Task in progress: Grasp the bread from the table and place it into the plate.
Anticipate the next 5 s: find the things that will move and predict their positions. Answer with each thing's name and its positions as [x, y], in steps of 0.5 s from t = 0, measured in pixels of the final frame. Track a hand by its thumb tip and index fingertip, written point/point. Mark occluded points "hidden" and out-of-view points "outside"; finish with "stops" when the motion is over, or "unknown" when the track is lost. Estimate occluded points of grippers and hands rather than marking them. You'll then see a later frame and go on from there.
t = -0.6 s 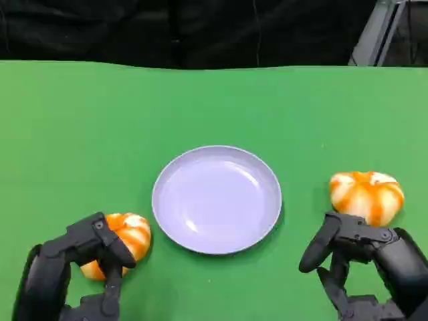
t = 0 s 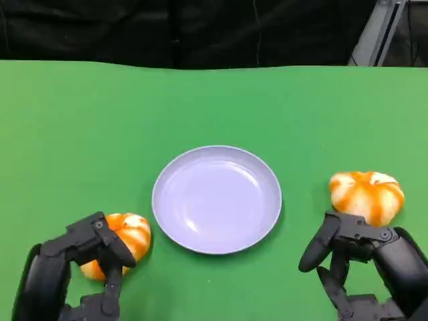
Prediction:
orange striped bread roll: [114, 245] [114, 245] [114, 245] [114, 245] [114, 243] [138, 217] [162, 191] [187, 170] [209, 173] [219, 191] [221, 220]
left robot hand: [112, 257]/[134, 265] [130, 271]/[133, 230] [148, 285]/[132, 195] [128, 288]/[132, 205] [122, 273]/[129, 216] [144, 247]/[152, 197] [166, 221]/[175, 178] [189, 200]/[200, 164] [211, 203]/[223, 169] [219, 215]/[234, 166] [214, 234]/[231, 152]
right robot hand: [319, 268]/[302, 270] [318, 269]/[301, 270] [317, 270]/[300, 271] [313, 270]/[295, 272] stops

